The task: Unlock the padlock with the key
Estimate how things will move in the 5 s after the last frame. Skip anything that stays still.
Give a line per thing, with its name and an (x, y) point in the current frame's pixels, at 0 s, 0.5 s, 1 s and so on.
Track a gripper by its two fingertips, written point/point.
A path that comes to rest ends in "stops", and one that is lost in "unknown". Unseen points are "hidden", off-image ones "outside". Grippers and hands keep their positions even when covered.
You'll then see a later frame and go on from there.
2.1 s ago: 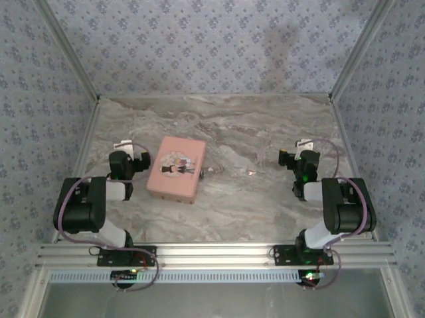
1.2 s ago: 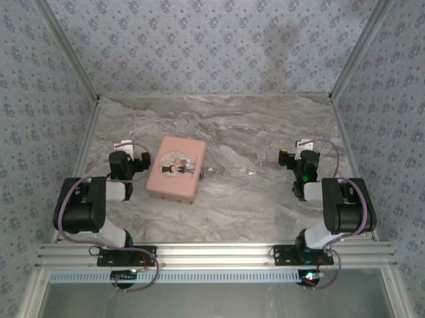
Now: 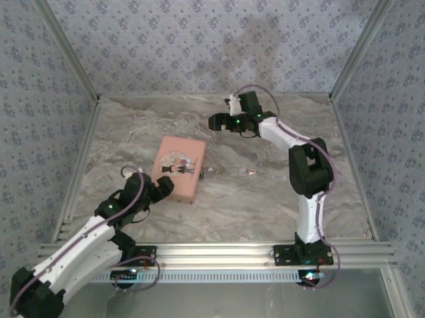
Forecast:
pink tin box: (177, 170) (183, 166) (197, 166) (203, 160) stops
small blue padlock: (202, 175) (202, 174) (204, 185) (205, 181) stops
small silver key: (250, 172) (250, 172) (250, 172) (250, 172) (250, 172) (250, 172) (250, 172) (250, 172) (250, 173) hidden (247, 140)
robot's left gripper: (152, 194)/(169, 183) (157, 187)/(175, 176) (164, 168)/(182, 158) (176, 150)/(194, 143) (170, 150)/(188, 142) (168, 164)/(187, 158) (174, 182)/(192, 176) (176, 185)/(194, 179) (175, 187)/(192, 181) (178, 177)/(196, 171) (199, 150)/(211, 147)
robot's right gripper: (209, 125)/(224, 126) (192, 138)/(203, 138) (216, 162)/(227, 162) (221, 165)/(235, 166) (226, 161)/(242, 162) (248, 165)/(257, 166) (247, 170)/(254, 170) (247, 172)/(251, 172) (248, 172)/(249, 172) (253, 153)/(253, 153) (251, 143)/(252, 143)

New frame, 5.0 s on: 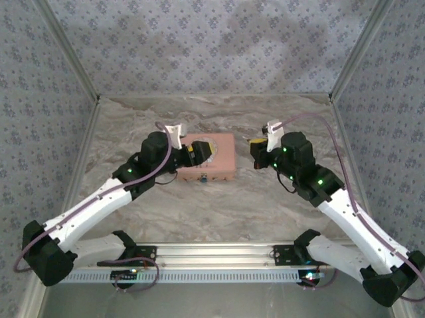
small silver key: (247, 140) (240, 144) (234, 149) (233, 147) (235, 146) (237, 148) (238, 149) (240, 151) (241, 151) (238, 149) (236, 147)
robot's left gripper: (199, 150)/(212, 147) (222, 143)/(230, 141) (230, 143)/(232, 142) (231, 142)/(231, 142) (234, 141)/(234, 141) (238, 143)/(238, 143) (239, 143)/(239, 143) (229, 142)/(237, 143) (226, 143)/(235, 139) (234, 146)/(240, 142) (237, 144)/(240, 142)
robot's right gripper: (251, 143)/(252, 143) (238, 151)/(238, 150) (236, 151)/(237, 150) (234, 152)/(241, 149) (243, 149)/(250, 145) (239, 151)/(242, 148) (240, 149)/(240, 149) (241, 151)/(241, 150) (244, 149)/(244, 148) (240, 150)/(240, 150) (238, 149)/(239, 149)

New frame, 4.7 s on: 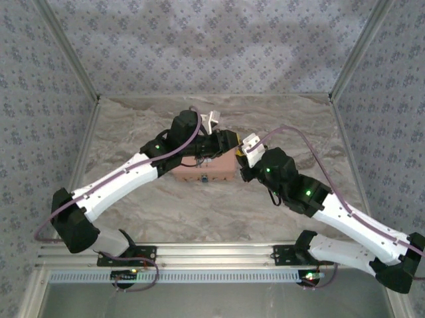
small silver key: (237, 148) (236, 146) (231, 147) (228, 147) (231, 146) (234, 144) (236, 144) (236, 144) (236, 143) stops
robot's left gripper: (236, 145)/(241, 142) (237, 144)/(238, 143) (236, 143)/(236, 143) (225, 140)/(225, 140) (230, 137)/(230, 137) (235, 138)/(235, 138) (235, 137)/(235, 137) (235, 135)/(235, 135) stops
robot's right gripper: (238, 151)/(239, 150) (238, 149)/(238, 149) (237, 152)/(242, 147) (251, 145)/(259, 143) (241, 140)/(245, 140) (239, 139)/(241, 139) (237, 140)/(239, 140) (237, 141)/(237, 141) (238, 141)/(238, 141) (240, 142)/(243, 141) (236, 143)/(239, 142)

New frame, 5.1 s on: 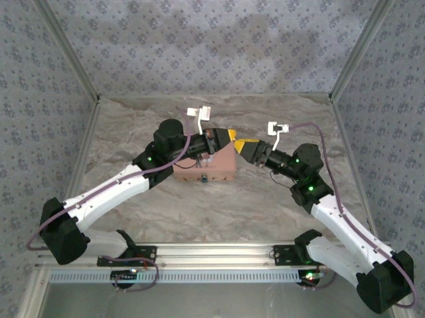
pink tin box: (205, 157) (205, 157) (205, 157) (205, 157) (205, 157) (205, 157) (205, 157) (214, 153) (221, 151) stops
small blue padlock: (204, 179) (204, 179) (204, 179) (204, 179) (204, 179) (204, 179) (204, 179) (212, 175) (218, 172) stops
robot's left gripper: (235, 133)/(235, 133) (235, 132)/(235, 132) (235, 131)/(235, 131) (235, 132)/(235, 132) (229, 134)/(234, 134) (182, 169)/(198, 163) (165, 171)/(182, 160) (181, 157)/(197, 148) (190, 151)/(207, 143) (190, 170)/(209, 165) (206, 169)/(223, 168)
robot's right gripper: (235, 143)/(238, 142) (235, 142)/(236, 141) (236, 141)/(236, 141) (236, 142)/(236, 142) (238, 144)/(239, 144) (250, 150)/(250, 150) (251, 158)/(252, 158) (253, 162)/(253, 162) (259, 161)/(260, 161) (254, 165)/(254, 166) (251, 167)/(252, 167)

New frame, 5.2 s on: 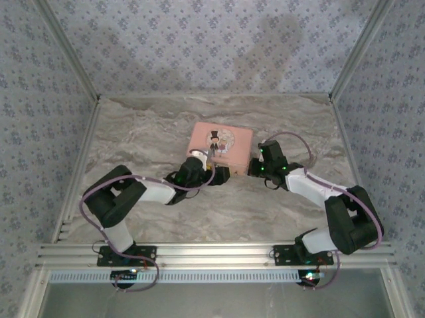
pink tin box: (220, 148) (219, 146) (219, 144) (220, 143) (220, 142) (222, 140) (226, 139) stops
small blue padlock: hidden (219, 168) (221, 165) (220, 163) (219, 162) (223, 160) (228, 160) stops
robot's left gripper: (210, 168)/(228, 169) (218, 169)/(234, 172) (220, 168)/(230, 170) (213, 169)/(226, 172) (211, 163)/(228, 166) (220, 162)/(235, 166) (225, 162)/(237, 166) (229, 163)/(241, 166) (230, 163)/(239, 164) (229, 162)/(234, 162) (230, 161)/(232, 161)

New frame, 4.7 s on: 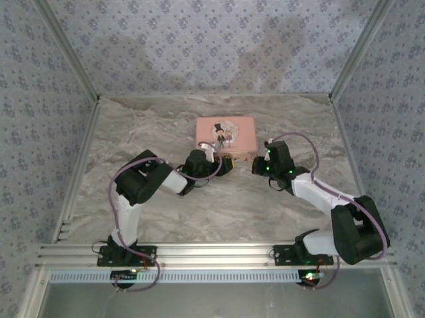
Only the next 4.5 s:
robot's right gripper: (255, 163)/(255, 163) (257, 164)/(257, 164) (258, 165)/(258, 165) (263, 163)/(264, 164) (265, 148)/(266, 148) (257, 150)/(257, 150) (256, 153)/(256, 153) stops

